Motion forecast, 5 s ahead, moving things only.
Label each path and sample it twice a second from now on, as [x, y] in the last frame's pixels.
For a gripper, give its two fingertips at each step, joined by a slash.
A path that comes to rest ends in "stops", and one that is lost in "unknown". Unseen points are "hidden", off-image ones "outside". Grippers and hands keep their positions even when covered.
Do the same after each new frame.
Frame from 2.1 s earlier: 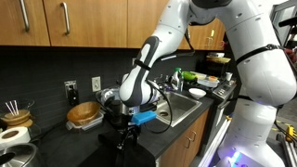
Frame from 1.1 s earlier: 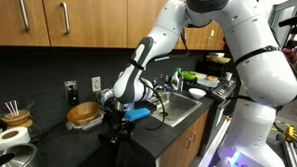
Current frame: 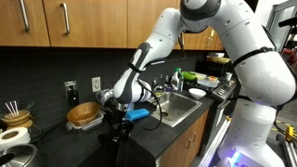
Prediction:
black shirt: [118, 156] [118, 156] [118, 156] [118, 155] [118, 154] [119, 153] [120, 151] [121, 149] [122, 148] stops
gripper: [127, 140]/[116, 145] [123, 143]/[119, 145] [118, 144]/[118, 144] [115, 144]/[114, 145] [118, 139]/[117, 140] [121, 135]/[120, 136] [124, 133]/[123, 133] [129, 128]/[129, 128] [133, 126]/[133, 127] [136, 123]/[136, 123] [138, 122]/[138, 122]

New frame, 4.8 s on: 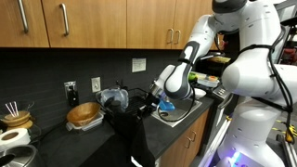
black shirt: [123, 147] [124, 147] [123, 146] [123, 146] [124, 146] [125, 145] [125, 145] [128, 144] [132, 142] [136, 141] [144, 136]
gripper: [137, 122]/[137, 122] [138, 121]/[137, 121] [134, 117]/[134, 117] [134, 118]/[134, 118] [133, 120]/[133, 120] [133, 120]/[133, 120] [135, 117]/[134, 117] [141, 113]/[141, 113] [145, 113]/[144, 112] [145, 110]/[144, 110] [152, 92]/[152, 92]

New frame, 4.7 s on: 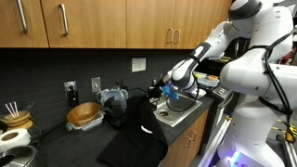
black shirt: [137, 140] [147, 134] [152, 130] [152, 130] [153, 131] [155, 132] [157, 133] [157, 134] [158, 135] stops
gripper: [145, 103]/[145, 102] [154, 91]/[154, 91] [155, 92]/[155, 92] [155, 92]/[155, 92] [156, 93]/[155, 92] [161, 98]/[161, 98] [168, 102]/[167, 101] [172, 108]/[172, 108] [176, 113]/[176, 113] [180, 116]/[180, 116] [179, 116]/[179, 116]

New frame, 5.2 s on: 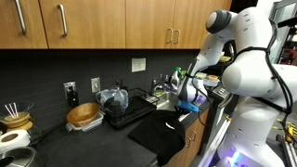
gripper: [179, 116]/[179, 116] [179, 116]/[179, 116] [179, 116]/[179, 116] [179, 116]/[179, 116] [179, 116]/[179, 116] [179, 116]/[179, 116] [179, 117]/[178, 116] [181, 117]/[174, 114] [181, 117]/[171, 113] [181, 115]/[171, 113] [178, 115]/[167, 114]

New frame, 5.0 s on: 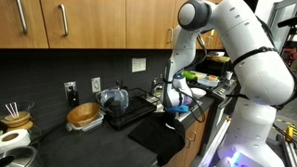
gripper: [178, 115]/[167, 114] [181, 116]/[169, 115] [178, 115]/[166, 115] [176, 113]/[164, 114] [177, 114]/[165, 115] [177, 115]/[166, 117] [174, 116]/[168, 118] [171, 116]/[171, 116] [171, 113]/[171, 114] [170, 110]/[169, 110] [172, 109]/[172, 109]

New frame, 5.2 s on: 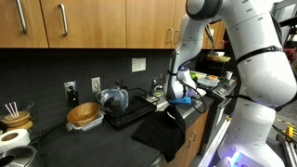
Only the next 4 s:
gripper: [173, 107]/[172, 107] [178, 108]/[177, 108] [182, 117]/[181, 116] [183, 117]/[182, 117] [183, 117]/[182, 117] [183, 115]/[182, 115] [183, 115]/[182, 115] [183, 115]/[182, 115] [185, 115]/[180, 113]

